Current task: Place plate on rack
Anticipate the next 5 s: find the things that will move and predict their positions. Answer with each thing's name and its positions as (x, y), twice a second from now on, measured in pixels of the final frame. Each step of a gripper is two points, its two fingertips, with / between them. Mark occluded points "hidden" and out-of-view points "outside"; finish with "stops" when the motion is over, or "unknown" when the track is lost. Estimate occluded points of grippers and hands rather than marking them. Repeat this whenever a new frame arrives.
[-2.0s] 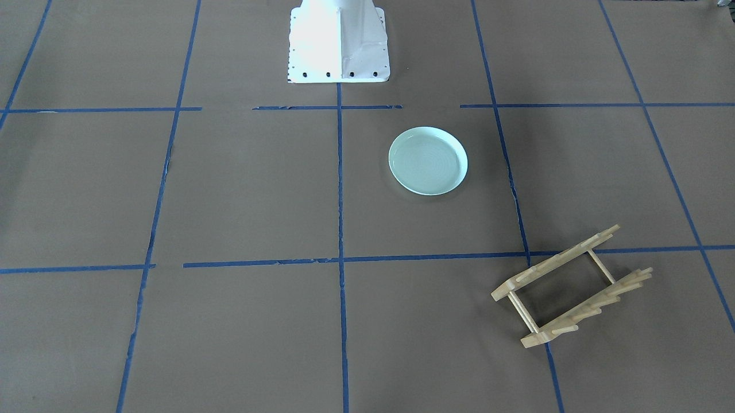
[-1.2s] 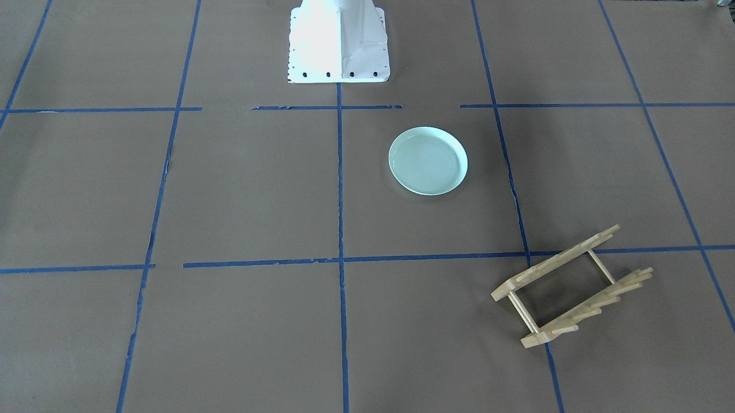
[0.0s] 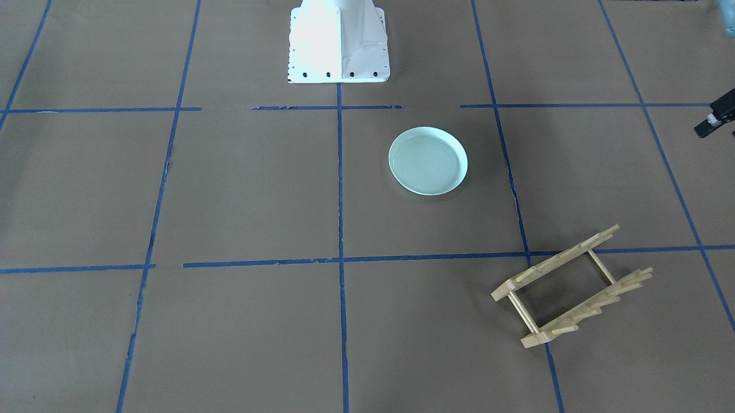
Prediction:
light green plate: (427, 161) (427, 161) (427, 161) (427, 161) (427, 161) (429, 160) (433, 160) (481, 189) (530, 218) (575, 244) (621, 271)
robot's left gripper: (734, 139)/(699, 134) (593, 164)/(558, 173) (485, 174)/(451, 192) (443, 181)/(409, 199) (419, 170)/(387, 187) (408, 170)/(391, 179) (400, 175)/(399, 175) (422, 188)/(421, 188) (503, 209)/(502, 209) (588, 233)/(588, 233) (606, 245)/(606, 244)

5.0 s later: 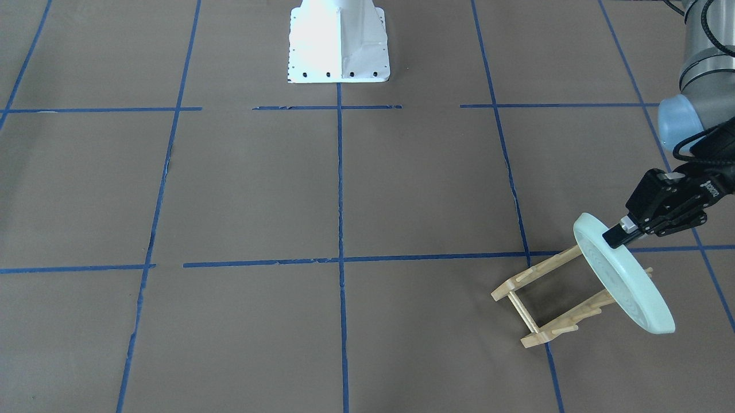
light green plate: (624, 273) (626, 285) (618, 291) (595, 287) (586, 287) (577, 287) (571, 288) (571, 291) (572, 294) (568, 293) (564, 292)
robot's left gripper: (607, 245)/(607, 245) (617, 261)/(616, 260) (606, 257)/(606, 257) (581, 254)/(580, 253) (568, 255)/(567, 254) (556, 255)/(555, 255) (557, 258)/(556, 258) (559, 265)/(558, 264) (559, 267)/(558, 266) (563, 270)/(554, 264) (578, 274)/(554, 257)

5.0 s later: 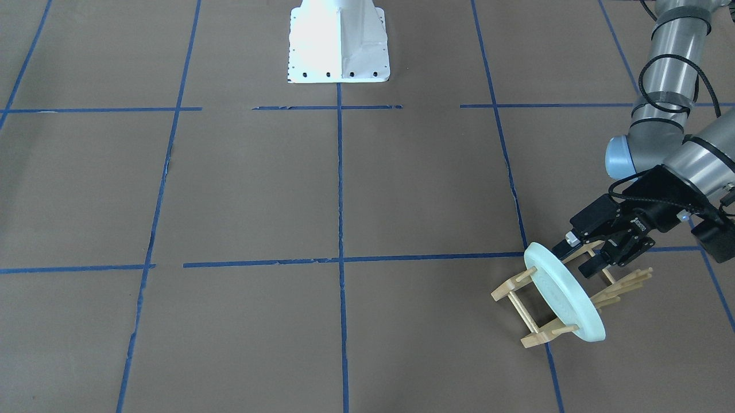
robot's left gripper: (580, 274)/(556, 257) (664, 267)/(636, 251) outside outside outside outside outside outside outside outside outside

